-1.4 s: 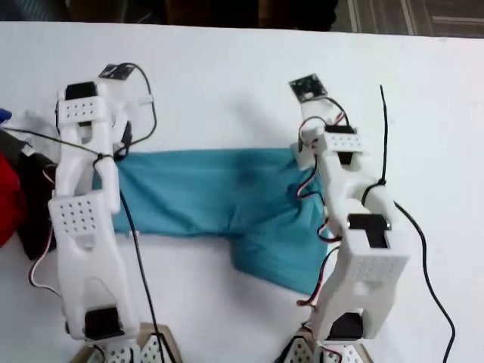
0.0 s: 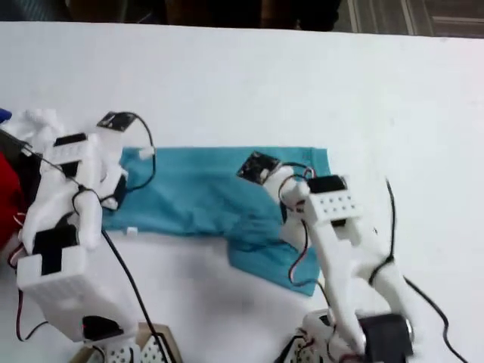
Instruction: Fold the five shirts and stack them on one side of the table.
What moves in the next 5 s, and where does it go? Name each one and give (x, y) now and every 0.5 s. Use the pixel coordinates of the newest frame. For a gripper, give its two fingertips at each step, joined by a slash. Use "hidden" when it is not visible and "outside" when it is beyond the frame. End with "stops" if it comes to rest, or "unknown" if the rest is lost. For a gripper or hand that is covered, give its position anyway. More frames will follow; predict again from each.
right gripper: (285, 238)/(298, 233) (277, 238)/(287, 233) (268, 239)/(275, 234) (259, 239)/(264, 234) (266, 258)/(271, 253) (277, 220)/(282, 217) (293, 182)/(298, 180) (298, 165)/(303, 163) (283, 175)/(290, 172) (271, 218)/(280, 211) (260, 262)/(270, 250)

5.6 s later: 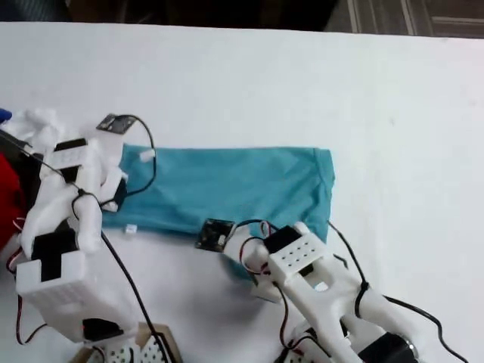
teal shirt: (225, 203) (225, 203) (225, 203) (222, 193) (222, 192) (222, 192) (222, 193) (221, 192) (219, 190) (221, 193) (222, 195)
right gripper: (256, 283)/(269, 268) (259, 263)/(264, 259) (266, 250)/(271, 245) (285, 190)/(290, 188) (288, 169)/(297, 166) (282, 187)/(303, 179) (280, 204)/(296, 197) (280, 213)/(293, 206) (295, 187)/(302, 184) (301, 179)/(312, 176) (289, 210)/(305, 202)

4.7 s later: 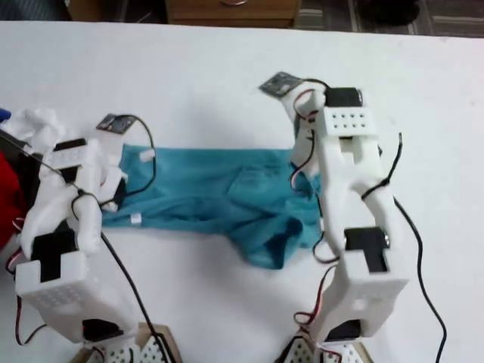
right gripper: (300, 181)/(315, 176) (282, 229)/(298, 219) (285, 253)/(301, 243) (302, 251)/(316, 241) (282, 260)/(296, 247) (271, 267)/(284, 252) (268, 267)/(279, 254) (267, 265)/(273, 258) (283, 222)/(287, 219) (296, 185)/(300, 182) (297, 170)/(302, 168)

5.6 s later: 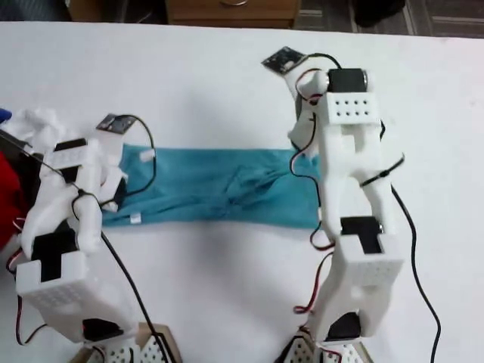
left gripper: (123, 203)/(117, 202) (123, 203)/(117, 202) (123, 203)/(117, 202) (123, 203)/(117, 202) (123, 203)/(117, 202) (123, 203)/(117, 202) (123, 203)/(117, 202) (123, 203)/(117, 202) (123, 203)/(117, 202) (123, 203)/(117, 201) (105, 188)/(86, 188)
right gripper: (299, 151)/(305, 150) (270, 167)/(281, 162) (241, 183)/(257, 174) (240, 185)/(253, 176) (238, 186)/(250, 179) (232, 184)/(239, 180) (215, 178)/(221, 174) (200, 204)/(206, 200) (245, 183)/(250, 180) (275, 180)/(280, 177) (280, 170)/(285, 168)

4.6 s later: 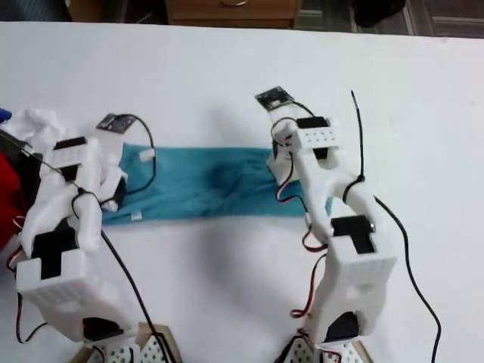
teal shirt: (214, 183) (214, 183) (214, 183) (216, 184) (194, 188) (213, 187) (233, 186) (250, 186) (256, 186) stops
left gripper: (123, 203)/(117, 201) (101, 184)/(79, 185) (121, 183)/(100, 183) (129, 185)/(124, 185) (92, 179)/(87, 179) (159, 179)/(154, 178) (226, 179)/(221, 176) (283, 177)/(278, 174) (290, 172)/(280, 166) (275, 168)/(259, 159) (293, 193)/(280, 182)
right gripper: (280, 181)/(285, 178) (280, 168)/(285, 166) (301, 172)/(306, 169) (301, 181)/(306, 179) (350, 224)/(355, 225) (350, 236)/(355, 237) (350, 247)/(355, 249) (350, 250)/(355, 251) (350, 250)/(355, 251) (350, 250)/(356, 251) (359, 252)/(364, 254)

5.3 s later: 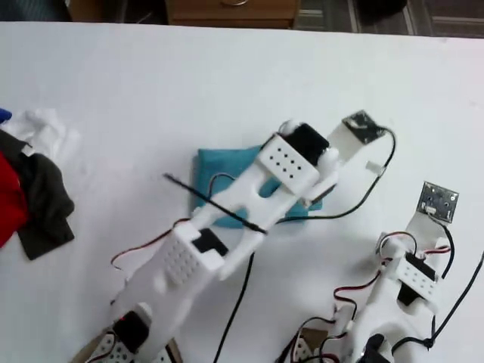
left gripper: (306, 199)/(293, 187) (277, 185)/(271, 180) (254, 178)/(249, 174) (231, 171)/(226, 168) (213, 166)/(208, 164) (212, 167)/(207, 164) (209, 177)/(204, 175) (205, 193)/(200, 191) (202, 210)/(196, 207) (193, 208)/(188, 205) (179, 183)/(174, 181)
right gripper: (371, 255)/(376, 258) (371, 254)/(375, 257) (369, 248)/(374, 251) (367, 242)/(372, 244) (357, 235)/(362, 237) (310, 227)/(316, 226) (292, 206)/(298, 205) (293, 177)/(298, 176) (293, 159)/(298, 158) (300, 155)/(306, 155) (315, 148)/(321, 148)

